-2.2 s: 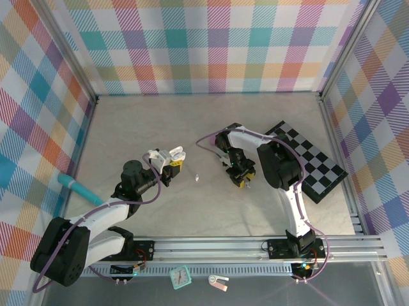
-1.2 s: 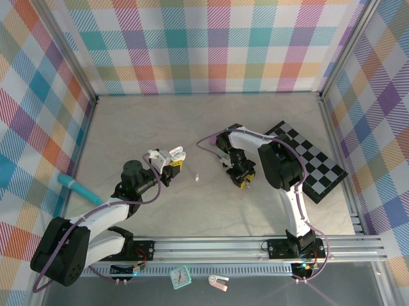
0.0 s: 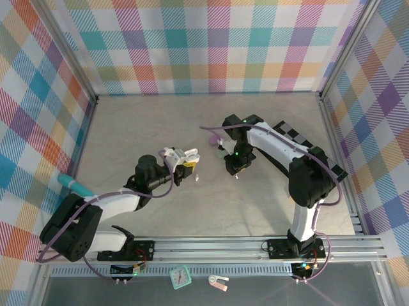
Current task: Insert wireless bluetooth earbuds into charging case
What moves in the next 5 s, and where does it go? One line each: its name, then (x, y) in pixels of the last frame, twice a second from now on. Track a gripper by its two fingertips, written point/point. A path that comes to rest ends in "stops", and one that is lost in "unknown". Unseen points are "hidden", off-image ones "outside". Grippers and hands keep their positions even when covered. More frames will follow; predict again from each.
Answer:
white charging case: (192, 157) (209, 158) (216, 156) stops
white earbud: (236, 176) (228, 161) (224, 153) (223, 151) (222, 151) (221, 152) hidden hidden hidden hidden hidden
robot's left gripper: (194, 159)/(197, 162) (214, 161)/(216, 164) (218, 158)/(220, 161) stops
robot's right gripper: (233, 171)/(237, 168) (225, 152)/(229, 150) (222, 145)/(226, 144) (222, 143)/(226, 142) (221, 145)/(225, 144) (220, 147)/(224, 146) (218, 148)/(224, 146) (216, 146)/(224, 143) (214, 147)/(221, 145) (218, 146)/(225, 144) (217, 150)/(225, 147)

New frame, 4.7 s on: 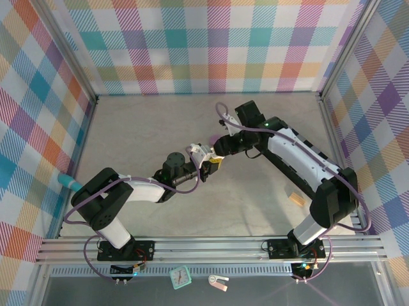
robot's right gripper: (215, 148)/(223, 145) (219, 150)/(225, 146) (218, 148)/(225, 144) (217, 148)/(222, 146) (216, 151)/(220, 148) (217, 155)/(218, 151) (216, 158)/(217, 154) (213, 152)/(216, 143) (216, 151)/(222, 141) (217, 152)/(223, 142) (219, 151)/(225, 142)

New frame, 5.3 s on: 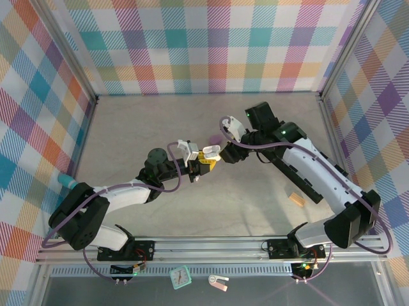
white charging case: (212, 153) (211, 152) (211, 152) (211, 152) (200, 149) (174, 142) (165, 145) (163, 148) (157, 148) (146, 147) (141, 147)
white earbud: (215, 154) (215, 154) (215, 154) (215, 154) (204, 150) (178, 141) (169, 143) (167, 146) (161, 147) (151, 145) (146, 145)
robot's left gripper: (215, 156)/(216, 160) (215, 156)/(217, 160) (215, 157)/(216, 160) (215, 156)/(216, 160) (202, 152)/(204, 155) (175, 143)/(178, 145) (167, 146)/(170, 149) (166, 150)/(169, 152) (166, 150)/(170, 153) (148, 146)/(152, 148) (144, 149)/(148, 151)
robot's right gripper: (220, 151)/(227, 141) (217, 150)/(223, 141) (215, 151)/(224, 139) (220, 146)/(230, 135) (220, 145)/(231, 138) (207, 160)/(216, 160) (185, 163)/(192, 163) (186, 170)/(194, 170) (192, 182)/(199, 180) (188, 176)/(197, 173) (190, 183)/(197, 179)

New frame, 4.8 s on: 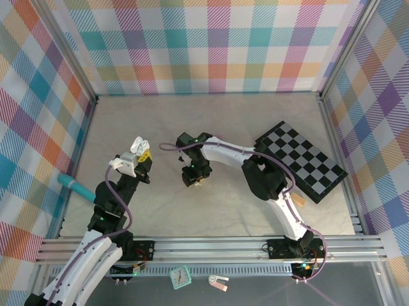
white charging case: (140, 147) (147, 148) (157, 149) (169, 153) (175, 155) (174, 156) (175, 156) (178, 157) (189, 161) (204, 163) (214, 162)
white earbud: (144, 145) (151, 146) (161, 148) (173, 152) (180, 154) (178, 155) (180, 156) (182, 157) (194, 161) (208, 163) (217, 163)
white earbud: (197, 184) (199, 184) (214, 186) (231, 190) (238, 193) (238, 193) (238, 193) (238, 190) hidden hidden hidden
robot's left gripper: (143, 149)/(147, 150) (148, 150)/(152, 152) (157, 150)/(160, 152) (176, 156)/(179, 159) (178, 156)/(181, 160) (177, 157)/(180, 161) (177, 157)/(180, 161) (180, 159)/(182, 163) (189, 162)/(192, 166) (208, 166)/(210, 170) (218, 163)/(220, 167)
robot's right gripper: (188, 183)/(196, 178) (192, 183)/(197, 180) (204, 183)/(208, 181) (233, 189)/(237, 187) (229, 185)/(239, 180) (233, 194)/(241, 189) (235, 192)/(240, 189) (235, 190)/(239, 188) (230, 165)/(233, 164) (224, 152)/(227, 151) (215, 154)/(218, 151)

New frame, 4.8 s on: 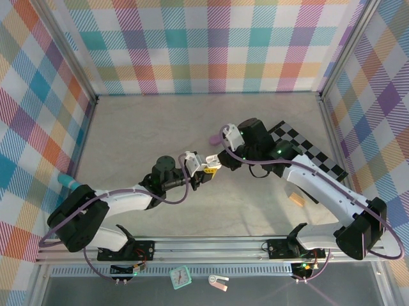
white charging case: (213, 163) (215, 161) (215, 159) (215, 158) (215, 156) (215, 154) (215, 154) (214, 156) (211, 161) (209, 162) (210, 165)
robot's left gripper: (216, 165)/(218, 169) (219, 162)/(220, 166) (219, 161)/(221, 164) (218, 160)/(220, 164) (218, 158)/(220, 162) (218, 157)/(220, 160) (217, 157)/(220, 160) (218, 158)/(219, 161) (213, 162)/(215, 166) (208, 160)/(210, 164) (210, 166)/(211, 170)
robot's right gripper: (218, 153)/(221, 151) (213, 154)/(215, 151) (210, 156)/(212, 154) (210, 157)/(215, 152) (212, 153)/(219, 146) (214, 154)/(226, 144) (215, 152)/(228, 144) (217, 150)/(230, 142) (212, 141)/(225, 136) (212, 153)/(225, 148) (224, 165)/(231, 146)

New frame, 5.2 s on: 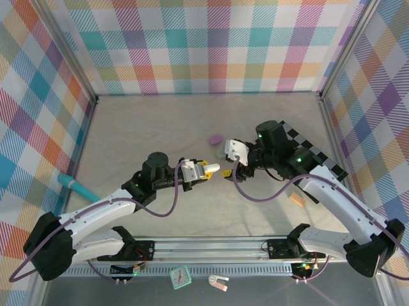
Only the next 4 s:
white charging case: (211, 168) (211, 168) (210, 167) (214, 169) (217, 171) stops
robot's left gripper: (211, 167)/(212, 172) (212, 169)/(212, 173) (210, 165)/(213, 175) (198, 168)/(206, 186) (189, 166)/(203, 186) (188, 168)/(201, 189) (162, 151)/(182, 165) (133, 153)/(155, 156) (131, 149)/(152, 149)
robot's right gripper: (221, 169)/(223, 149) (212, 170)/(211, 159) (213, 167)/(213, 161) (218, 161)/(221, 158) (215, 170)/(218, 170) (213, 168)/(222, 168) (225, 147)/(246, 141) (264, 145)/(287, 143) (270, 148)/(291, 147)

